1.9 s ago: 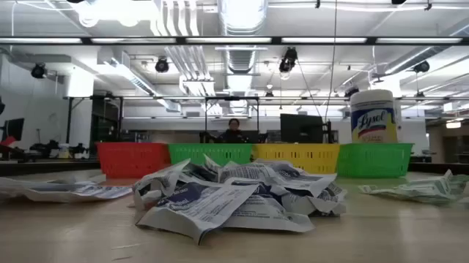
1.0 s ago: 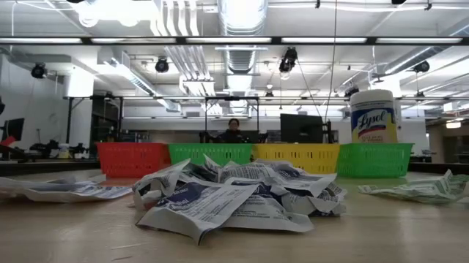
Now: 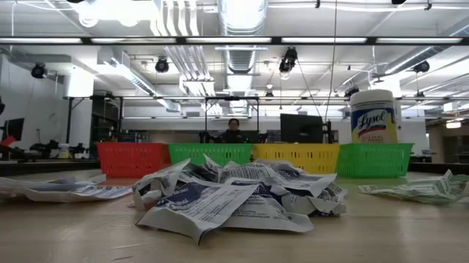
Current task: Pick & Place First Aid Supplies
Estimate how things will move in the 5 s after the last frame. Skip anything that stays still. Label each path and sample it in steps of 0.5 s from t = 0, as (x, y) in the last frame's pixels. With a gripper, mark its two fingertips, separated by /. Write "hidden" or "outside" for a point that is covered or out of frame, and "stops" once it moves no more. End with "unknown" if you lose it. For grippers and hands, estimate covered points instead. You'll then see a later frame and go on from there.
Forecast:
robot's left gripper: outside outside outside outside outside (107, 7)/(107, 7) (104, 28)/(104, 28) (95, 26)/(95, 26) (97, 43)/(97, 43) stops
robot's right gripper: outside outside outside outside outside (380, 18)/(378, 20) (395, 12)/(393, 14) (383, 34)/(381, 36) (377, 53)/(376, 54) (361, 56)/(360, 58) (332, 68)/(331, 70)

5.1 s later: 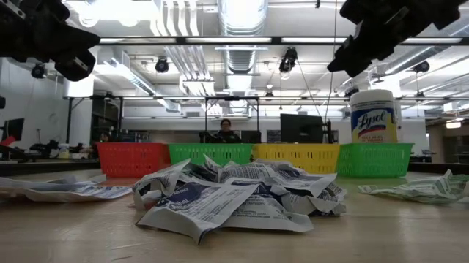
robot's right gripper: (329, 68)/(327, 69) (328, 88)/(327, 89) (311, 118)/(309, 119) (328, 143)/(325, 144) (335, 127)/(323, 136) (326, 141)/(322, 152) (324, 168)/(321, 177) (316, 190)/(315, 196) (315, 190)/(315, 193) (317, 175)/(317, 175) (321, 178)/(320, 178)

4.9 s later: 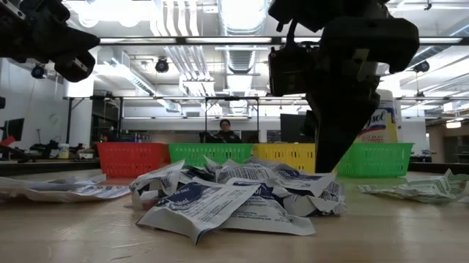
small white sachet: (324, 188) (324, 188) (324, 190) (323, 190) (325, 162) (306, 91) (314, 69) (345, 85) (357, 105) (355, 122) (354, 139)
robot's right gripper: (320, 178)/(320, 178) (323, 174)/(320, 180) (329, 202)/(324, 206) (329, 203)/(328, 204) (344, 170)/(344, 170) (318, 89)/(318, 89) (318, 69)/(318, 69) (356, 91)/(356, 91) (364, 110)/(364, 110) (358, 124)/(358, 124) (361, 146)/(361, 146)

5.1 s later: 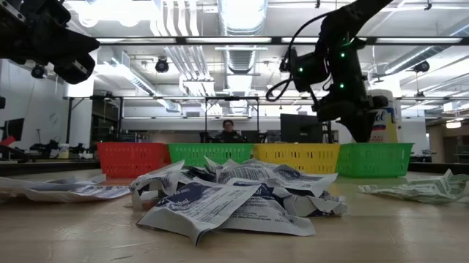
robot's right gripper: (362, 149)/(362, 149) (361, 154)/(361, 154) (361, 154)/(361, 154) (359, 155)/(361, 154) (347, 138)/(349, 138) (341, 103)/(342, 105) (320, 61)/(317, 65) (304, 46)/(300, 51) (285, 80)/(280, 85) (272, 107)/(265, 115) (273, 148)/(264, 152)

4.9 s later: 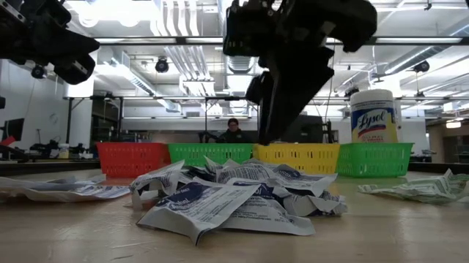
white printed packet: (253, 168) (253, 168) (253, 168) (253, 168) (253, 168) (253, 168) (252, 169) (249, 158) (246, 141) (260, 120) (309, 118)
crumpled grey-white packet: (210, 170) (210, 170) (210, 170) (210, 170) (210, 170) (210, 170) (210, 170) (210, 167) (210, 160) (208, 173) (208, 173)
robot's right gripper: (273, 140)/(265, 146) (269, 153)/(262, 157) (268, 153)/(261, 158) (265, 153)/(258, 158) (265, 159)/(258, 163) (264, 163)/(258, 167) (260, 164)/(258, 165) (259, 165)/(259, 165) (249, 135)/(249, 135) (266, 107)/(266, 107) (314, 105)/(314, 105)

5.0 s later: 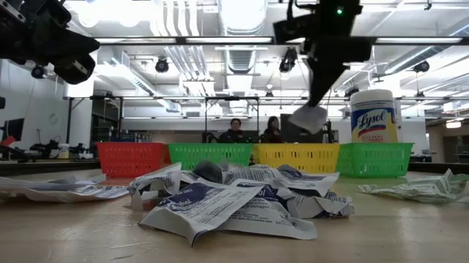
white printed packet: (309, 118) (345, 113) (356, 109) (349, 125) hidden hidden hidden hidden hidden hidden hidden
robot's right gripper: (314, 105)/(314, 105) (353, 98)/(353, 98) (358, 98)/(358, 98) (351, 116)/(351, 116) (357, 142)/(357, 142) (360, 154)/(360, 154) (356, 154)/(357, 154) (351, 150)/(354, 149) (331, 122)/(334, 122) (326, 103)/(327, 105) (310, 80)/(309, 85)

